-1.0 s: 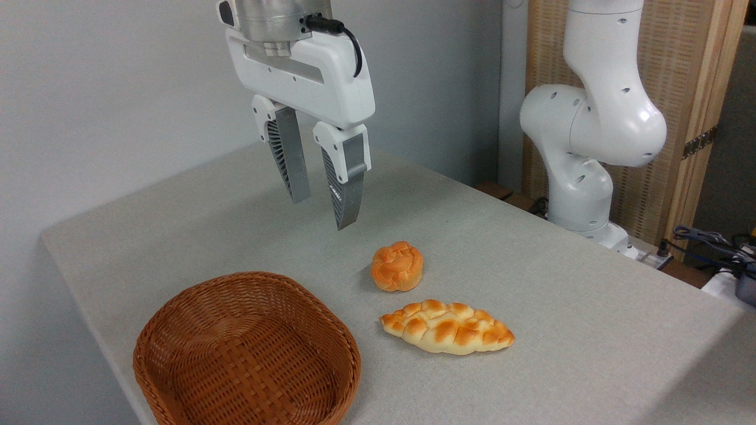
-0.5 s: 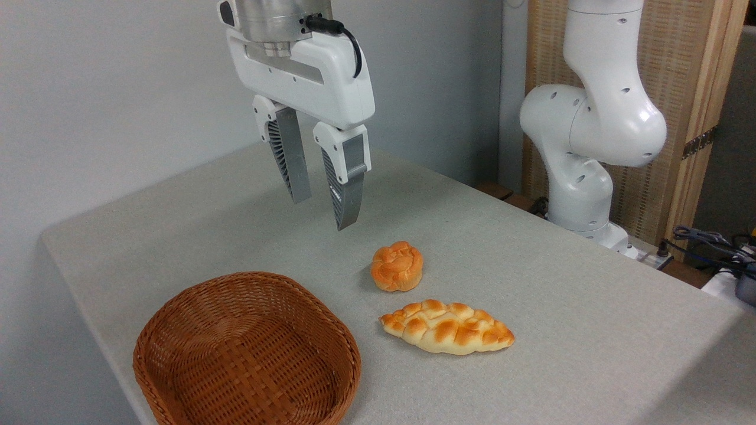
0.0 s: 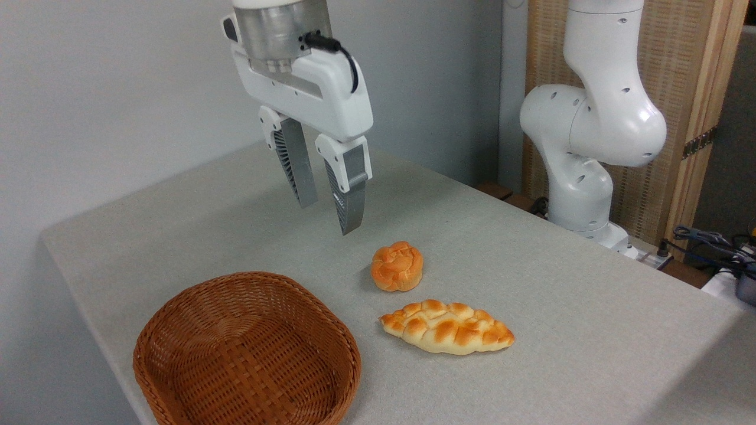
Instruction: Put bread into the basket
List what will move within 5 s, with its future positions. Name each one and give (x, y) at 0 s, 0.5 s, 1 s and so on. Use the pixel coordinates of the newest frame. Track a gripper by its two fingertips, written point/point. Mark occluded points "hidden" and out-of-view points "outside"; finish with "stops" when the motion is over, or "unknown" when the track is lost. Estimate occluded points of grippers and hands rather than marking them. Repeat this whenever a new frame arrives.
round orange bread roll: (397, 267) (397, 267) (397, 265) (396, 257) (383, 252) (334, 246) (234, 271) (218, 306) (219, 316) (220, 353) (220, 353)
white gripper with gray fingers: (308, 205)/(351, 231) (350, 220)/(383, 246) (383, 246)/(406, 270) (392, 261)/(403, 279) (378, 254)/(389, 271) (327, 245)/(336, 261) (230, 272)/(236, 288) (212, 306)/(216, 326) (210, 298)/(215, 330) (218, 266)/(231, 307) (280, 207)/(314, 231)

